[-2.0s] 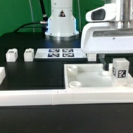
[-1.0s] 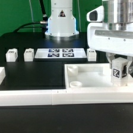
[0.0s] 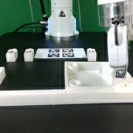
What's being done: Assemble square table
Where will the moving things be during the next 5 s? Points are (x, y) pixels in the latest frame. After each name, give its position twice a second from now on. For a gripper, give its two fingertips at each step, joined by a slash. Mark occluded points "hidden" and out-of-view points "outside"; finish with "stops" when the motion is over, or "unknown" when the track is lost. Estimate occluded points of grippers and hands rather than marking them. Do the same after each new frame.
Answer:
gripper: (122, 70)/(122, 74) (122, 68)/(121, 76) (125, 56)/(125, 63) (125, 56)/(125, 64) (127, 48)/(130, 54) (126, 46)/outside (108, 51)/(125, 54) (103, 53)/(125, 54) (101, 54)/(121, 52) (91, 56)/(110, 54) (88, 53)/(106, 52)

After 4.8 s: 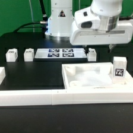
white table leg with tags: (92, 54) (92, 54) (92, 54) (92, 54) (92, 54) (91, 52) (91, 40) (91, 36) (90, 36) (89, 37) (85, 41)
gripper: (89, 53)/(107, 52) (85, 52)/(103, 52) (84, 53)/(101, 53) (84, 53)/(101, 54) (88, 54)/(96, 54) (88, 54)/(95, 55) (87, 39)/(95, 39) (86, 34)/(95, 34) (82, 33)/(92, 33) (83, 34)/(94, 33) (83, 35)/(95, 35)

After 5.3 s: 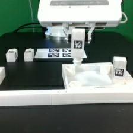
white table leg with tags: (78, 46) (76, 62) (77, 69) (78, 70) (78, 70) (78, 70) (78, 70) (77, 70) (76, 70) (76, 71) (78, 71)
gripper: (73, 40)/(85, 40) (70, 62)/(81, 63) (71, 66)/(82, 67) (67, 66)/(86, 68) (64, 66)/(89, 68) (63, 61)/(89, 62) (61, 65)/(87, 65) (69, 65)/(81, 66) (69, 65)/(77, 67) (72, 65)/(72, 68) (72, 61)/(88, 67)

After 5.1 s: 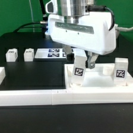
white table leg with tags: (79, 71) (79, 71) (76, 72) (74, 72) (75, 72) (76, 72) stops
gripper: (71, 61)/(89, 67) (67, 64)/(92, 66) (73, 65)/(84, 66) (74, 65)/(81, 68) (78, 65)/(78, 69) (76, 65)/(85, 71) (71, 66)/(91, 70) (69, 67)/(90, 69) (74, 67)/(82, 70) (79, 68)/(79, 71) (72, 67)/(86, 73)

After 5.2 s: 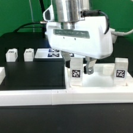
gripper: (70, 68)/(87, 73) (66, 68)/(92, 69) (71, 69)/(82, 70) (74, 68)/(78, 71) (76, 66)/(78, 73) (69, 68)/(86, 73) (65, 69)/(92, 71) (70, 70)/(81, 71) (71, 68)/(75, 72) (74, 68)/(73, 72) (72, 68)/(85, 73)

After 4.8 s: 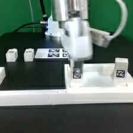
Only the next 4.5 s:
gripper: (73, 68)/(79, 73) (69, 69)/(87, 73) (65, 71)/(90, 73) (72, 72)/(82, 73) (73, 71)/(78, 74) (78, 72)/(77, 75) (77, 71)/(74, 75) (82, 63)/(77, 69) (83, 57)/(78, 63) (81, 55)/(81, 59)

